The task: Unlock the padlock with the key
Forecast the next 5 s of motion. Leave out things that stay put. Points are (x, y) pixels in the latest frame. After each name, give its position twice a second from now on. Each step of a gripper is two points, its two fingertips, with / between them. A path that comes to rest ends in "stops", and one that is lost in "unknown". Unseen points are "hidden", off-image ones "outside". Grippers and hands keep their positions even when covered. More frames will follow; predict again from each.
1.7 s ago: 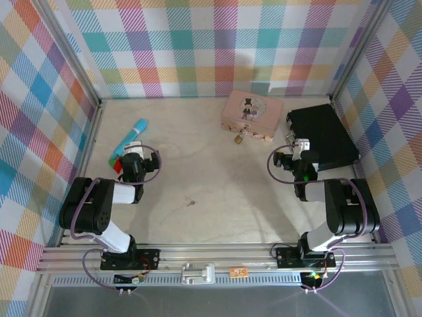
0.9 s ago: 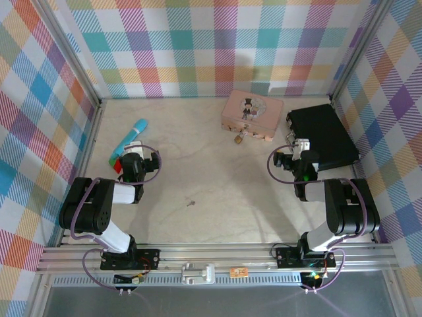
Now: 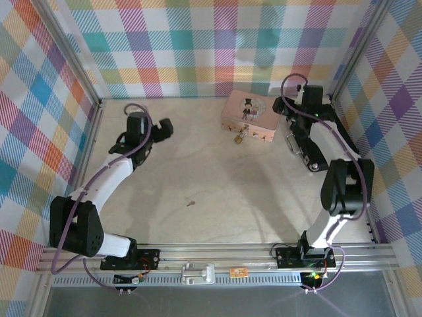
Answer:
pink tin case: (252, 116) (247, 115) (243, 115) (224, 124) (205, 133) (191, 140) stops
brass padlock: (239, 138) (238, 139) (237, 139) hidden hidden hidden (206, 160) (206, 160) (206, 160) (206, 160) hidden
small metal key: (191, 203) (191, 203) (191, 203) (191, 203) (191, 203) (191, 203) hidden hidden hidden hidden (235, 159)
robot's left gripper: (143, 131)/(165, 123) (151, 156)/(171, 146) (153, 158)/(172, 148) (152, 158)/(170, 147) (148, 163)/(168, 152) (141, 169)/(160, 156) (135, 178)/(153, 164) (134, 178)/(152, 164) (145, 176)/(160, 162) (181, 169)/(195, 160) (208, 167)/(221, 156)
robot's right gripper: (277, 105)/(292, 110) (267, 113)/(281, 119) (260, 117)/(271, 120) (232, 126)/(240, 125) (212, 135)/(224, 131) (199, 183)/(208, 178) (192, 203)/(199, 200) (194, 200)/(197, 199) (209, 198)/(209, 198) (238, 176)/(238, 176) (242, 159)/(242, 159)

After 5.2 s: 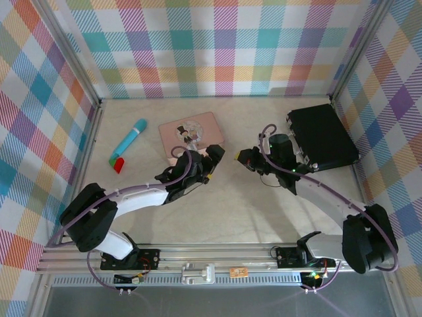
small metal key: (235, 159) (228, 162) (224, 164) (219, 168) (219, 168) (218, 167) (211, 142) (215, 140) (217, 145) (215, 148) (216, 151)
robot's left gripper: (214, 168)/(223, 151) (222, 168)/(224, 146) (224, 173)/(224, 151) (225, 172)/(224, 153) (221, 168)/(220, 158) (219, 162)/(219, 162) (209, 134)/(209, 134) (215, 137)/(215, 137) (217, 140)/(217, 140) (216, 142)/(216, 142) (213, 140)/(216, 141)
robot's right gripper: (237, 157)/(237, 157) (229, 160)/(229, 160) (226, 161)/(226, 161) (220, 167)/(220, 167) (222, 166)/(222, 166) (222, 166)/(222, 166) (225, 157)/(231, 158) (215, 157)/(217, 156) (211, 158)/(213, 156) (211, 155)/(212, 154) (209, 154)/(209, 154)

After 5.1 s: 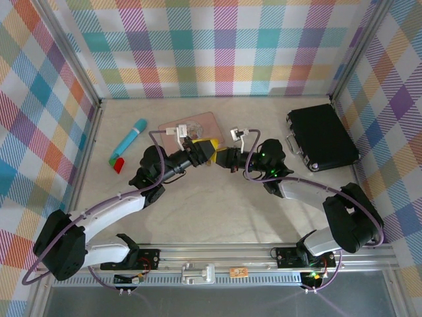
small metal key: (216, 152) (212, 155) (209, 157) (209, 157) (211, 154) (211, 151) (208, 151) (216, 154) (233, 160) (239, 165) (241, 165)
robot's left gripper: (211, 140)/(217, 140) (199, 144)/(209, 143) (205, 151)/(212, 151) (209, 151)/(209, 151) (210, 142)/(210, 142) (211, 144)/(211, 144) (209, 143)/(209, 143) (189, 144)/(201, 141) (190, 175)/(204, 170) (206, 162)/(222, 157) (195, 163)/(208, 159)
robot's right gripper: (209, 155)/(209, 155) (214, 157)/(214, 157) (211, 158)/(211, 158) (210, 160)/(211, 160) (216, 159)/(220, 156) (214, 152)/(215, 150) (211, 151)/(211, 151) (215, 154)/(215, 154) (237, 167)/(237, 167) (243, 169)/(243, 169) (244, 169)/(244, 169)

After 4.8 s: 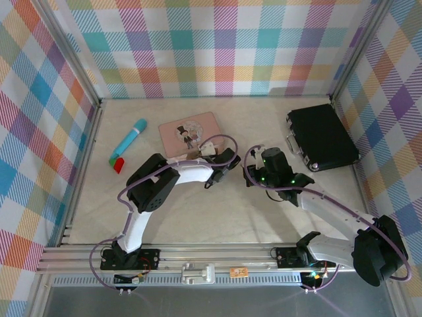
pink tin case: (192, 139) (187, 141) stops
robot's left gripper: (199, 164)/(214, 159) (187, 169)/(199, 166) (179, 173)/(195, 169) (189, 164)/(199, 164) (183, 169)/(198, 168) (185, 168)/(194, 166) (188, 165)/(192, 163) (188, 163)/(195, 160) (190, 165)/(196, 162) (191, 167)/(196, 164) (200, 168)/(202, 167)
robot's right gripper: (245, 170)/(245, 170) (243, 169)/(243, 169) (243, 169)/(243, 169) (243, 169)/(243, 169) (243, 168)/(243, 168) (243, 166)/(243, 166) (238, 166)/(238, 166) stops

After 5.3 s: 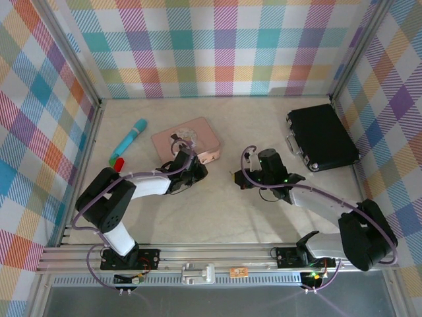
pink tin case: (186, 143) (190, 145) (191, 143) stops
small metal key: (231, 174) (219, 180) (217, 178) (215, 177) (215, 176) stops
robot's left gripper: (203, 172)/(205, 171) (209, 168)/(211, 167) (211, 166)/(212, 165) stops
robot's right gripper: (234, 177)/(234, 177) (221, 183)/(221, 183) (219, 180)/(219, 180) (218, 178)/(218, 178) (217, 179)/(217, 179) (218, 179)/(218, 179) (219, 179)/(219, 179) (217, 179)/(217, 179) (216, 178)/(216, 178) (218, 175)/(218, 175) (217, 174)/(217, 174)

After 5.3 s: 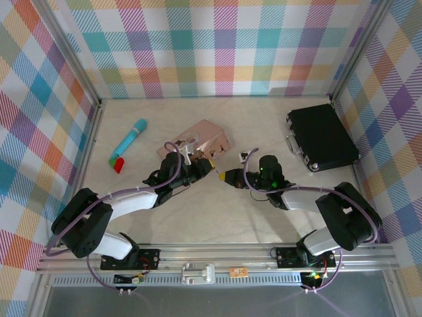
pink tin case: (194, 145) (194, 145) (194, 145) (193, 145) (193, 142) (193, 141) (195, 139) (199, 134) (199, 134) (191, 141) (187, 145)
small metal key: (218, 172) (217, 173) (214, 174) (214, 172) (214, 171) (214, 169) (215, 168) (217, 166) (221, 166) (225, 168) (228, 169)
robot's left gripper: (211, 165)/(213, 164) (211, 164)/(213, 164) (211, 164)/(213, 164) (211, 165)/(212, 164) (211, 161)/(212, 160) (211, 161)/(212, 160) (212, 160)/(213, 159) (217, 156)/(218, 156) (217, 156)/(218, 155) (221, 165)/(222, 164) (204, 162)/(206, 161)
robot's right gripper: (221, 176)/(221, 176) (219, 177)/(219, 177) (217, 177)/(217, 177) (215, 176)/(215, 176) (215, 172)/(215, 172) (216, 170)/(216, 170) (217, 169)/(217, 169) (219, 165)/(219, 165) (223, 160)/(223, 160) (225, 162)/(225, 162) (232, 167)/(232, 167)

